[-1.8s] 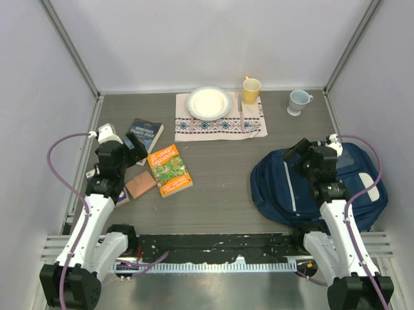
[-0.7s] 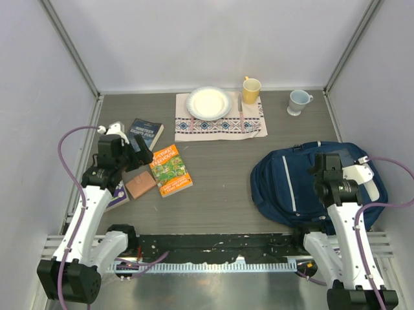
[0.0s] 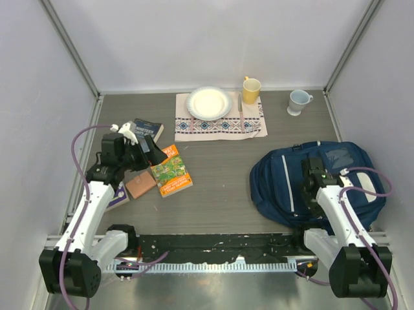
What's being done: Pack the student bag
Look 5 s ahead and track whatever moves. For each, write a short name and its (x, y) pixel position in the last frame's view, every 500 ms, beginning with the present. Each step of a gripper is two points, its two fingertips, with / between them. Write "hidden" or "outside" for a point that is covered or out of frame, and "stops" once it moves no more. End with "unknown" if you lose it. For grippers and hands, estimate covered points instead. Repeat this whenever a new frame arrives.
navy blue backpack: (318, 185) (305, 176) (296, 169) (297, 170) (292, 169) (273, 161) (259, 154) (257, 153) (257, 153) (258, 153) (260, 157)
robot's left gripper: (148, 161)/(166, 156) (177, 164)/(195, 163) (225, 163)/(244, 163) (237, 167)/(252, 165) (240, 166)/(241, 166) (221, 151)/(222, 150) (206, 149)/(207, 149) (205, 154)/(206, 154) (206, 155)/(207, 154) (207, 161)/(211, 160) (188, 150)/(209, 147)
robot's right gripper: (304, 195)/(315, 213) (282, 181)/(291, 194) (279, 178)/(289, 192) (279, 181)/(290, 194) (279, 175)/(295, 189) (280, 166)/(299, 180) (269, 189)/(283, 205) (272, 178)/(282, 193) (273, 174)/(280, 188) (277, 174)/(277, 175) (282, 173)/(283, 175)

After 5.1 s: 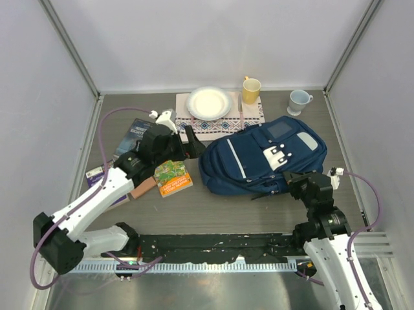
navy blue backpack: (262, 158) (269, 156) (273, 154) (272, 155) (271, 156) (272, 158) (274, 159) (276, 158) (256, 143) (237, 138) (235, 154)
robot's left gripper: (185, 150)/(205, 148) (206, 170)/(227, 176) (239, 190)/(260, 202) (255, 193)/(277, 205) (261, 185)/(281, 195) (269, 182)/(272, 183) (264, 185)/(265, 185) (241, 193)/(241, 193) (228, 189)/(228, 189) (225, 193)/(225, 193) (241, 207)/(241, 207)
robot's right gripper: (284, 173)/(285, 175) (291, 172)/(291, 174) (291, 168)/(291, 171) (290, 172)/(290, 174) (288, 173)/(288, 176) (288, 173)/(288, 176) (289, 174)/(290, 177) (295, 166)/(296, 169) (267, 140)/(269, 141) (254, 138)/(255, 139) (266, 159)/(277, 165)

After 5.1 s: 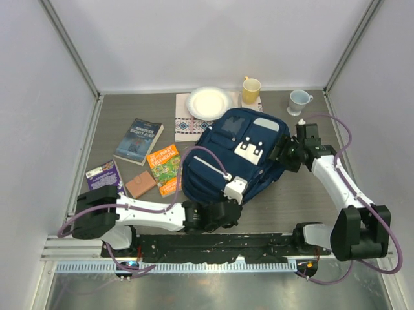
navy blue backpack: (235, 156) (238, 156) (240, 156) (242, 157) (243, 157) (245, 158) (245, 157) (245, 164) (248, 165) (250, 165) (252, 164)
robot's left gripper: (241, 207)/(241, 207) (244, 206)/(245, 206) (247, 206)/(247, 206) (251, 205)/(251, 205) (240, 205)/(240, 205) (223, 210)/(223, 211) (232, 215)/(232, 215) (244, 222)/(245, 222) (250, 221)/(250, 221) (255, 219)/(256, 219) (256, 217)/(256, 217)
robot's right gripper: (266, 159)/(280, 166) (275, 167)/(290, 179) (260, 183)/(269, 198) (260, 187)/(261, 189) (264, 182)/(264, 182) (269, 179)/(269, 179) (269, 173)/(270, 174) (276, 161)/(294, 169) (280, 172)/(296, 184) (270, 199)/(277, 208) (278, 196)/(278, 197)

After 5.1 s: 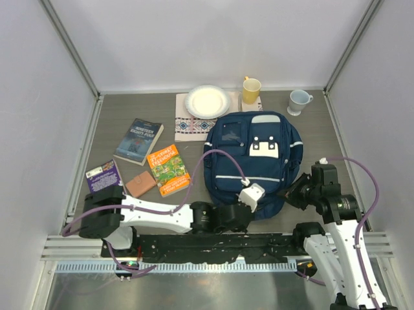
navy blue backpack: (252, 164) (252, 168) (252, 168) (247, 170) (240, 170) (240, 165) (241, 164) (243, 163) (243, 163) (243, 168) (244, 168)
robot's left gripper: (253, 217)/(254, 217) (216, 214)/(216, 214) (218, 214)/(219, 214) (241, 232)/(241, 232) (241, 223)/(241, 223) (250, 210)/(251, 210) (251, 211)/(251, 212) (239, 213)/(239, 213) (217, 205)/(217, 205) (208, 201)/(228, 210) (197, 189)/(220, 195)
robot's right gripper: (279, 195)/(279, 195) (288, 190)/(289, 190) (293, 188)/(293, 188) (295, 179)/(295, 179) (281, 161)/(298, 170) (277, 188)/(291, 198) (273, 200)/(278, 205) (286, 194)/(286, 194) (285, 195)/(285, 195) (279, 190)/(292, 203) (290, 167)/(309, 180)

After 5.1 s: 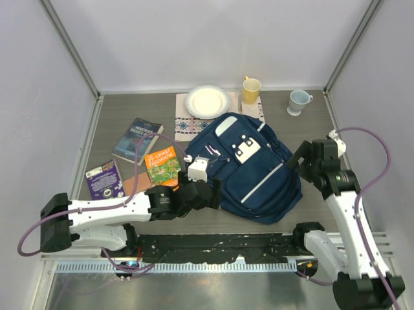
navy blue backpack: (245, 168) (245, 168) (245, 168) (249, 163) (245, 153) (226, 158) (223, 163) stops
robot's left gripper: (196, 188)/(219, 194) (198, 192)/(220, 193) (216, 193)/(218, 193) (216, 187)/(216, 187) (223, 151)/(223, 151) (190, 162)/(193, 163) (177, 164)/(199, 167) (141, 177)/(164, 172) (134, 181)/(154, 171) (133, 178)/(154, 168) (138, 177)/(158, 168)
robot's right gripper: (290, 163)/(310, 176) (284, 153)/(303, 163) (286, 163)/(287, 164) (290, 167)/(290, 167) (289, 165)/(289, 165) (264, 172)/(264, 172) (263, 163)/(277, 171) (228, 167)/(240, 169) (177, 191)/(188, 190) (167, 180)/(177, 179) (178, 170)/(188, 169)

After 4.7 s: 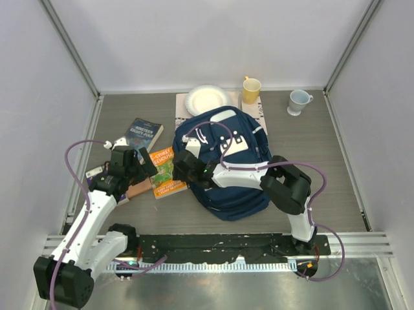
orange and green book: (166, 172) (166, 172) (166, 172) (166, 172) (166, 172) (166, 170) (169, 166) (171, 162) (176, 158) (181, 158) (180, 162)
robot's left gripper: (135, 178)/(155, 169) (141, 176)/(160, 167) (145, 170)/(164, 161) (149, 172)/(166, 162) (150, 172)/(165, 162) (149, 172)/(166, 162) (144, 161)/(162, 151) (132, 160)/(152, 151) (151, 156)/(165, 150) (164, 148)/(173, 144) (170, 146)/(174, 145)
robot's right gripper: (175, 172)/(185, 172) (176, 173)/(187, 173) (174, 172)/(184, 172) (175, 173)/(182, 174) (176, 173)/(179, 173) (176, 172)/(177, 172) (176, 168)/(177, 169) (177, 160)/(178, 160) (191, 158)/(192, 158) (196, 161)/(197, 161) (194, 163)/(195, 164)

